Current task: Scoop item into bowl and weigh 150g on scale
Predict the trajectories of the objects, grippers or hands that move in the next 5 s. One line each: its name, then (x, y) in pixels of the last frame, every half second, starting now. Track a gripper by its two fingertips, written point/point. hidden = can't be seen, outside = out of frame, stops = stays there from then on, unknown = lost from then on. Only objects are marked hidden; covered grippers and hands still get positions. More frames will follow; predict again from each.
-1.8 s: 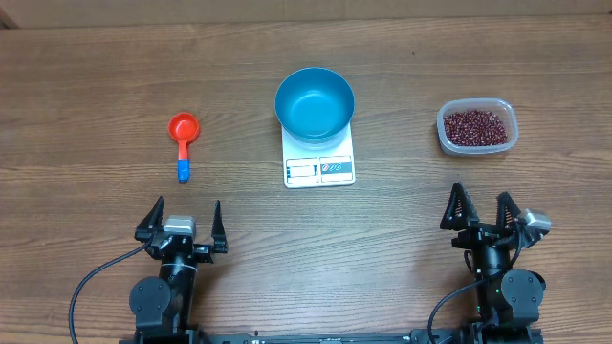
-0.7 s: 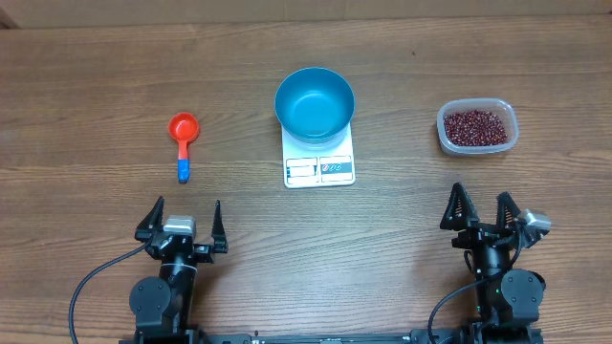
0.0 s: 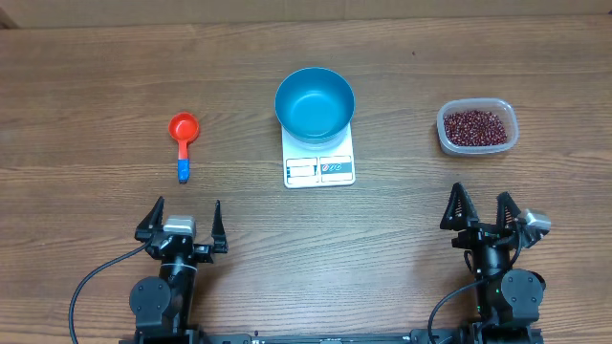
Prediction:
robot's left gripper: (165, 199)/(217, 203) (165, 199)/(217, 203) (165, 199)/(217, 203) (165, 199)/(217, 203) (162, 199)/(215, 202) (162, 194)/(216, 199) (159, 170)/(215, 179) (164, 142)/(218, 151) (169, 109)/(219, 117) (156, 97)/(208, 102) (148, 90)/(199, 92)

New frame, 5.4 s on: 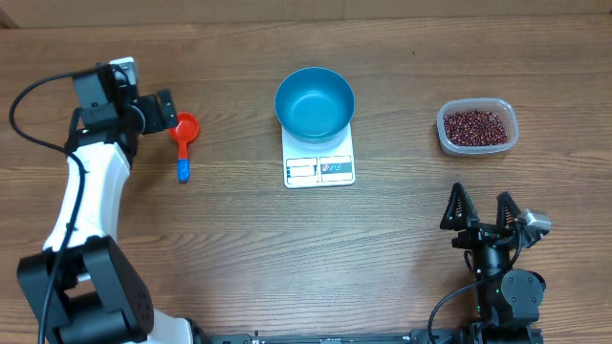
red measuring scoop with blue handle: (184, 144) (184, 144) (184, 144) (183, 144) (183, 142) (177, 127) (185, 126) (199, 129) (218, 125) (244, 120) (271, 123)
robot's left gripper: (123, 111)/(169, 102) (136, 120)/(169, 117) (163, 125)/(186, 124) (170, 129)/(183, 128) (176, 124)/(176, 124) (150, 108)/(150, 108) (169, 131)/(169, 131) (182, 138)/(182, 138) (204, 127)/(204, 127) (227, 126)/(227, 126) (256, 133)/(256, 133)
robot's right gripper: (459, 185)/(500, 194) (459, 185)/(500, 194) (459, 185)/(500, 194) (459, 185)/(500, 194) (458, 185)/(500, 194) (459, 185)/(500, 194) (459, 185)/(501, 194) (434, 192)/(470, 188) (416, 189)/(447, 177) (378, 142)/(402, 138) (326, 145)/(344, 138)

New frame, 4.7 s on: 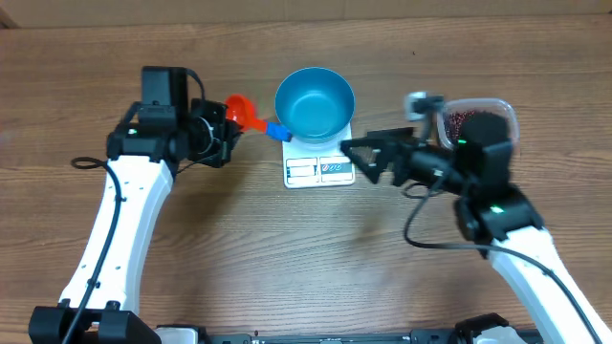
red measuring scoop with blue handle: (255, 118) (281, 127) (304, 139) (310, 140) (314, 140) (320, 142) (352, 139) (417, 130) (484, 126) (509, 130) (513, 131)
robot's left gripper: (242, 129)/(242, 129) (264, 136)/(264, 136) (285, 145)/(285, 144) (294, 148)/(294, 148) (297, 147)/(297, 146) (295, 162)/(303, 138) (275, 149)/(294, 121) (267, 132)/(299, 124) (306, 118)/(344, 123) (348, 164)/(348, 164) (333, 160)/(333, 160)
robot's right gripper: (339, 147)/(361, 137) (314, 149)/(330, 145) (309, 146)/(319, 145) (312, 144)/(318, 144) (313, 145)/(315, 145) (316, 144)/(316, 144) (344, 137)/(344, 137) (418, 136)/(418, 136) (494, 120)/(494, 120) (503, 130)/(503, 130) (505, 131)/(505, 131)

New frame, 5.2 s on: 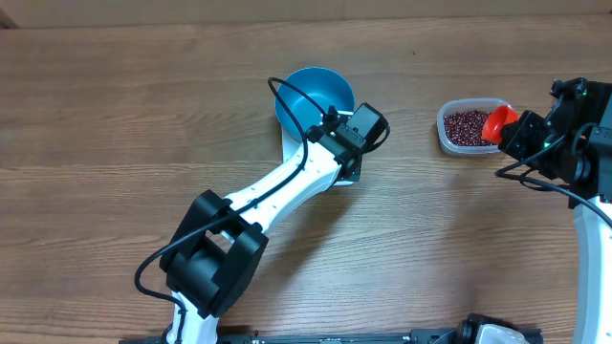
robot's left gripper: (330, 162)/(330, 162) (329, 161)/(329, 161) (327, 164)/(327, 164) (326, 165)/(326, 165) (324, 162)/(324, 162) (325, 164)/(325, 165) (326, 166)/(326, 166) (340, 139)/(340, 139) (337, 127)/(337, 127) (312, 101)/(313, 101) (290, 86)/(290, 86)

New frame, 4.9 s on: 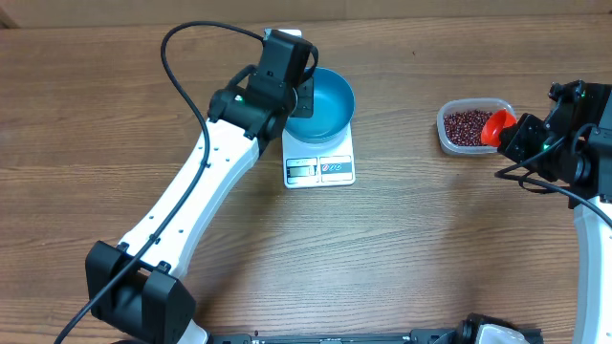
robot's left gripper: (290, 86)/(290, 86) (302, 104)/(302, 104) (301, 123)/(301, 124) (288, 168)/(289, 168) (284, 195)/(284, 195) (266, 182)/(304, 207) (267, 181)/(303, 208) (261, 170)/(300, 201) (257, 178)/(296, 207) stops

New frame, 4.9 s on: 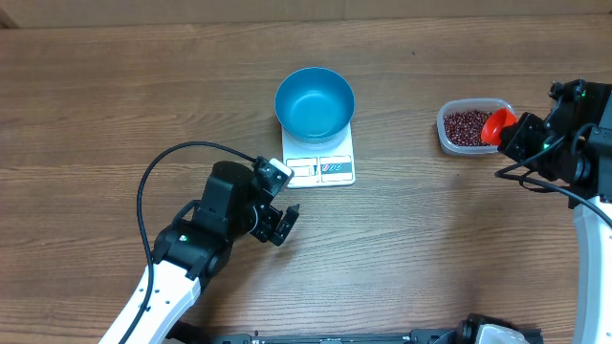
red measuring scoop with blue handle: (513, 134) (513, 133) (529, 108) (534, 88) (519, 106) (517, 108) (515, 108) (512, 113) (503, 122) (494, 128) (485, 127)
robot's right gripper: (504, 134)/(504, 134) (504, 133)/(504, 133) (520, 111)/(520, 111) (528, 94)/(528, 94) (515, 112)/(515, 112) (514, 113)/(514, 113) (513, 113)/(513, 113) (509, 117)/(509, 117) (501, 126)/(501, 126) (490, 135)/(490, 135) (475, 135)/(475, 135)

